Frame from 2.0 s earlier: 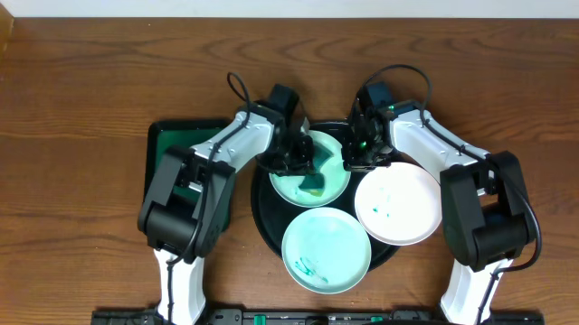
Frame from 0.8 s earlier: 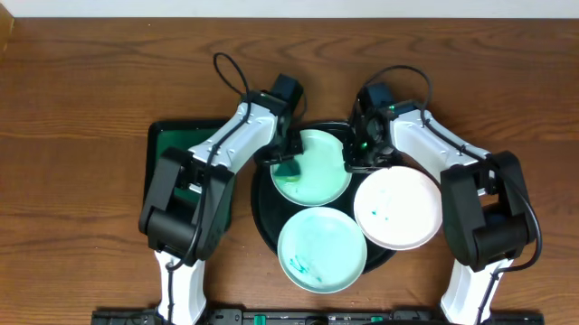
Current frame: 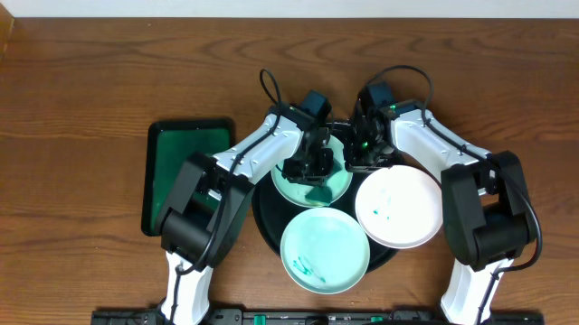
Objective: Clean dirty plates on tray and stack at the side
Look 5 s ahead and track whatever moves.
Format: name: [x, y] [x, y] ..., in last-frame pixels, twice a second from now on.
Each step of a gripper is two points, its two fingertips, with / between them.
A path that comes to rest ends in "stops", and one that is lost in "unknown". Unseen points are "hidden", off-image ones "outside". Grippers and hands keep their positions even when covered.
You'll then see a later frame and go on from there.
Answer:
green and yellow sponge: [321, 182] [301, 181] [286, 169] [288, 162] [304, 167] [323, 177] [317, 185] [295, 177] [290, 156] [249, 149] [203, 153]
robot's left gripper: [319, 185]/[321, 185] [297, 178]/[299, 178] [272, 161]/[274, 162] [282, 155]/[284, 156] [310, 151]/[313, 152] [328, 173]/[330, 173] [317, 187]/[319, 188] [290, 175]/[293, 176] [278, 144]/[280, 144] [237, 139]/[239, 139] [190, 146]/[192, 145]

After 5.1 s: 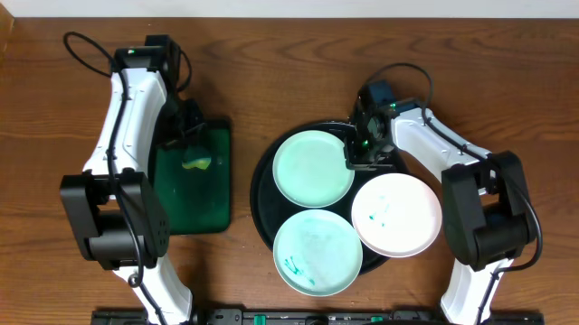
mint green plate: [313, 169] [322, 151] [328, 148] [335, 145] [341, 141] [348, 138] [349, 136] [349, 135] [323, 140] [320, 138] [438, 109]
robot's right gripper: [351, 165]/[351, 165] [360, 141]/[360, 141] [370, 143]/[370, 143] [369, 135]/[369, 135] [370, 122]/[370, 122] [363, 116]/[363, 116] [357, 115]/[357, 115] [357, 114]/[357, 114] [340, 131]/[340, 131] [355, 128]/[355, 128] [482, 124]/[482, 124]

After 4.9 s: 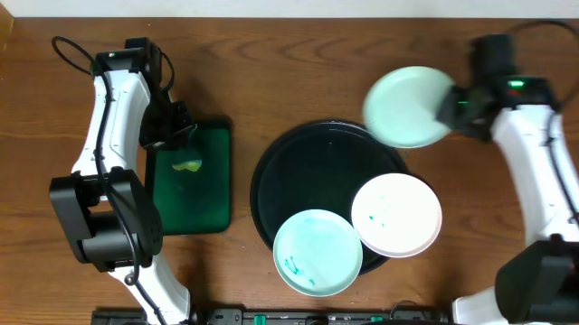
mint green plate: [410, 107] [502, 127] [517, 155] [513, 159] stops
white plate: [396, 215] [396, 215] [396, 215] [396, 215] [396, 215] [396, 215] [396, 215] [394, 212] [388, 201] [377, 184] [353, 175]
green and yellow sponge: [187, 157] [187, 157] [187, 157] [187, 157] [187, 157] [187, 157] [187, 157] [187, 157] [187, 157] [188, 157] [204, 155]
robot's left gripper: [181, 148]/[183, 147] [181, 148]/[183, 147] [181, 148]/[183, 147] [181, 148]/[183, 147] [181, 147]/[183, 146] [181, 147]/[183, 146] [181, 147]/[183, 146] [181, 147]/[183, 146] [181, 147]/[183, 146] [181, 147]/[184, 146] [196, 147]/[198, 146]
robot's right gripper: [456, 121]/[456, 121] [553, 163]/[553, 163] [549, 180]/[549, 180] [542, 176]/[546, 181] [452, 141]/[464, 147] [425, 175]/[443, 182] [413, 241]/[430, 248] [414, 238]/[428, 251] [419, 225]/[420, 226] [412, 196]/[412, 196] [385, 188]/[385, 188]

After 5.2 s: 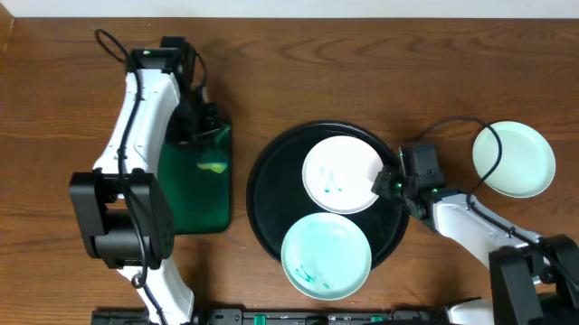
green and yellow sponge: [214, 154] [269, 158] [319, 165] [348, 175] [335, 176] [323, 177] [327, 174] [342, 168] [338, 170] [329, 174] [331, 174]
robot's left gripper: [211, 147]/[213, 147] [268, 150]/[270, 149] [319, 162]/[322, 162] [351, 176]/[353, 175] [345, 185]/[346, 185] [317, 179]/[319, 179] [311, 176]/[313, 176] [345, 167]/[346, 167] [310, 159]/[312, 158] [304, 168]/[306, 168] [348, 189]/[350, 189]
robot's right gripper: [378, 181]/[378, 181] [375, 178]/[375, 178] [375, 178]/[375, 178] [375, 179]/[375, 179] [374, 180]/[374, 180] [374, 181]/[374, 181] [369, 183]/[369, 183] stops

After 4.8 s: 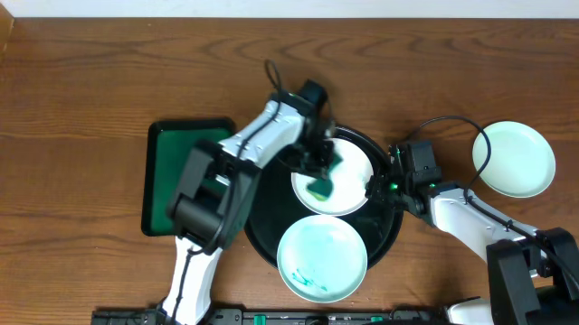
stained mint green plate: [322, 258] [322, 258] [324, 260] [328, 264] [329, 265] [331, 266] [334, 267] [341, 268] [343, 269] [343, 273] [343, 274]
green and yellow sponge: [324, 177] [343, 170] [318, 168] [304, 172] [329, 182] [347, 177] [319, 161] [302, 170] [266, 152] [218, 156] [201, 161]
robot's left gripper: [328, 180]/[330, 180] [349, 173]/[351, 173] [310, 165]/[312, 164] [295, 174]/[297, 173] [343, 190]/[345, 190] [344, 170]/[346, 169] [310, 163]/[312, 162] [295, 171]/[297, 170] [260, 147]/[262, 147] [209, 148]/[211, 147] [195, 157]/[197, 156]
robot's right gripper: [368, 188]/[368, 188] [368, 188]/[368, 188] [368, 188]/[368, 188] [364, 189]/[364, 189] [365, 191]/[365, 191] [366, 191]/[366, 191] [367, 190]/[367, 190] [365, 191]/[365, 191] [363, 190]/[363, 190] [360, 182]/[360, 182] [371, 171]/[371, 171]

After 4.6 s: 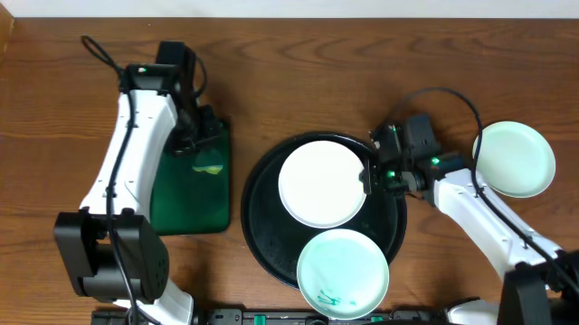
white plate: [322, 184] [340, 171] [353, 159] [356, 153] [354, 155] [353, 155] [354, 154] [354, 154] [361, 143] [389, 133] [488, 143]
green and yellow sponge: [208, 156] [200, 162] [194, 167] stops
robot's left gripper: [202, 148]/[205, 147] [195, 157]/[197, 156] [187, 158]/[190, 157] stops
robot's right gripper: [361, 177]/[361, 177] [373, 166]/[373, 166] [394, 137]/[394, 137] [379, 134]/[379, 134] [368, 135]/[368, 135] [367, 134]/[367, 134] [367, 134]/[367, 134] [367, 134]/[367, 134] [344, 145]/[344, 145] [441, 140]/[441, 140] [532, 173]/[532, 173]

